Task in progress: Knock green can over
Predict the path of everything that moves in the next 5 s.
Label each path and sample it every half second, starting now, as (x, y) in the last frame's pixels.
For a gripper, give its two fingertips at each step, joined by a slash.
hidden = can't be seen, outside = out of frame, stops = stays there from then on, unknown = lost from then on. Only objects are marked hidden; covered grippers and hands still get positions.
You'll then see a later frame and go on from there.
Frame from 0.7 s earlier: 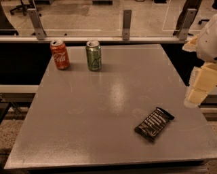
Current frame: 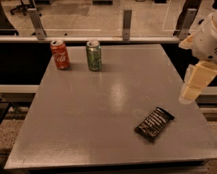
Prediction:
robot gripper: (184, 102)/(180, 46) (166, 92)/(165, 40) (149, 82)/(150, 35) (134, 76)/(140, 35) (120, 71)/(130, 35) (109, 66)/(121, 36) (102, 65)/(115, 37) (95, 64)/(109, 39) (90, 63)/(103, 39) (87, 62)/(97, 43) (87, 59)/(91, 51)

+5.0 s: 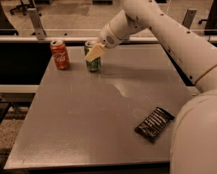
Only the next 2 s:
green soda can: (93, 56) (97, 53) (103, 55) (109, 59) (112, 64)
robot gripper: (87, 59)/(91, 51) (92, 58)/(95, 50) (100, 61)/(101, 52) (107, 66)/(108, 56) (111, 71)/(112, 60)

